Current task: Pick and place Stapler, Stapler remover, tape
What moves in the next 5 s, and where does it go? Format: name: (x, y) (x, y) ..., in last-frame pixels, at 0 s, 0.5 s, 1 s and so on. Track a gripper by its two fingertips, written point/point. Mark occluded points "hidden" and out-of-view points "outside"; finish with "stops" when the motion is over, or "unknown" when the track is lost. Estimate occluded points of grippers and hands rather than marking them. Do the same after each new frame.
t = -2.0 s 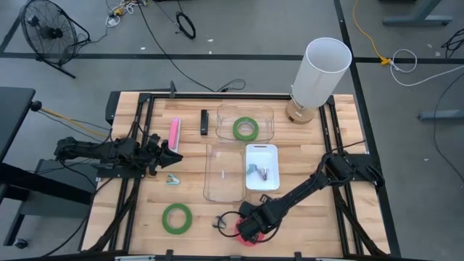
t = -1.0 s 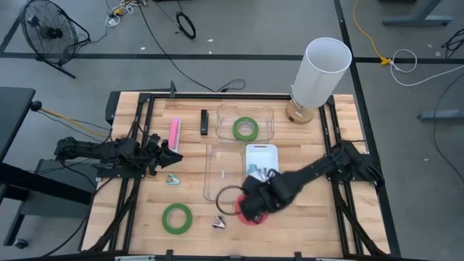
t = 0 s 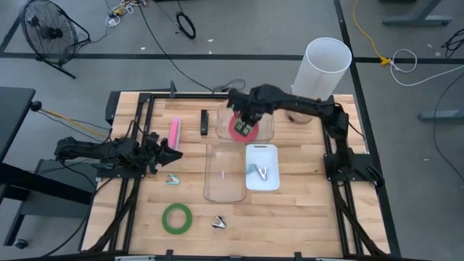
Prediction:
red tape roll: (244, 127) (248, 117) (247, 118) (248, 118) (248, 118) (248, 118) (248, 119) (248, 121) (249, 122) stops
robot's right gripper: (249, 120)/(250, 118) (253, 112)/(254, 110) (252, 112)/(253, 111) (251, 111)/(257, 104) (248, 115)/(251, 109) (249, 111)/(253, 105) (248, 111)/(253, 103) (251, 115)/(255, 109) (251, 116)/(253, 113) (253, 114)/(255, 112) (250, 122)/(252, 118)

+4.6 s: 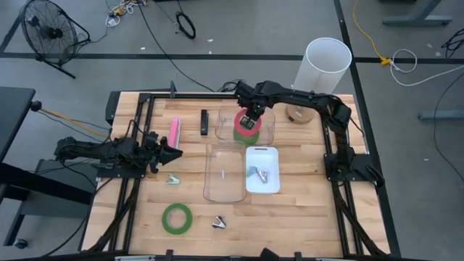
pink stapler: (174, 135) (174, 135) (174, 135) (174, 135) (174, 135) (174, 135) (174, 135) (174, 135) (174, 135) (181, 133) (195, 134)
robot's left gripper: (182, 153)/(181, 155) (182, 153)/(181, 155) (182, 153)/(181, 155) (176, 129)/(177, 130) (172, 122)/(173, 123) (168, 123)/(177, 127) (168, 129)/(181, 132) (171, 132)/(183, 135) (175, 135)/(181, 137) (177, 134)/(182, 137) (199, 143)/(201, 149)
robot's right gripper: (252, 117)/(253, 115) (250, 122)/(252, 118) (248, 122)/(251, 116) (236, 120)/(239, 115) (218, 144)/(219, 138) (222, 176)/(221, 169) (230, 195)/(228, 187) (231, 198)/(229, 190) (232, 198)/(229, 190) (234, 198)/(232, 190) (238, 188)/(237, 180)

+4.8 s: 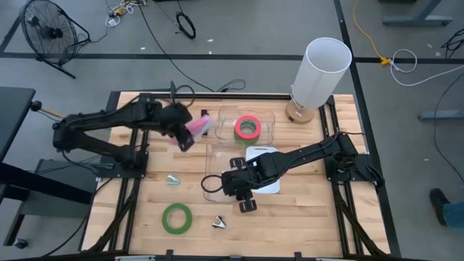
pink stapler: (191, 130) (201, 140) (211, 150) (220, 160) (225, 166) (230, 172) (233, 177) stops
robot's left gripper: (191, 131)/(194, 136) (209, 154)/(211, 160) (219, 161)/(222, 165) (218, 160)/(222, 164) (217, 158)/(225, 167) (213, 146)/(219, 153) (192, 118)/(199, 122) (199, 115)/(206, 116) (201, 120)/(208, 121) stops
robot's right gripper: (234, 193)/(233, 185) (240, 187)/(239, 180) (243, 187)/(242, 179) (243, 187)/(242, 179) (242, 187)/(241, 179) (242, 187)/(241, 179) (241, 187)/(240, 180) stops

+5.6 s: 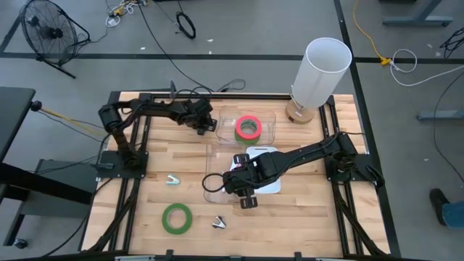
black stapler: (204, 123) (202, 122) (205, 130) (213, 151) (219, 164) (221, 166) hidden hidden hidden hidden hidden
robot's left gripper: (201, 125)/(208, 126) (199, 118)/(203, 119) (202, 126)/(205, 128) (215, 158)/(217, 161) (223, 168)/(226, 171) (222, 166)/(229, 172) (222, 163)/(229, 171) (204, 162)/(207, 171) (172, 167)/(172, 177) (172, 175)/(172, 184) (176, 173)/(175, 183)

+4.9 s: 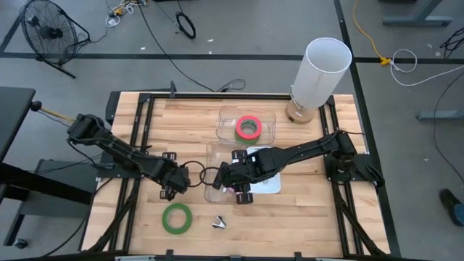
robot's left gripper: (176, 173)/(175, 183) (173, 174)/(173, 183) (174, 175)/(174, 180) (177, 179)/(177, 179) (184, 174)/(184, 174) (189, 191)/(188, 194) (188, 193)/(188, 202) (190, 196)/(190, 206) (192, 195)/(193, 204) (191, 197)/(191, 198) (190, 200)/(190, 202)

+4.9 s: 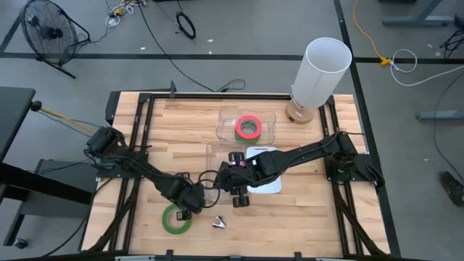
robot's left gripper: (189, 199)/(189, 201) (195, 200)/(195, 205) (195, 199)/(195, 204) (195, 199)/(196, 204) (195, 200)/(195, 201) (186, 193)/(186, 193) (193, 177)/(193, 177) (201, 160)/(201, 160) (199, 154)/(199, 154) stops
robot's right gripper: (228, 186)/(228, 178) (228, 186)/(227, 178) (228, 187)/(227, 179) (228, 187)/(227, 179) (228, 187)/(227, 179) (228, 187)/(227, 179) (225, 182)/(224, 174) (210, 174)/(211, 166) (202, 170)/(202, 162) (200, 169)/(201, 162) (199, 162)/(200, 158)

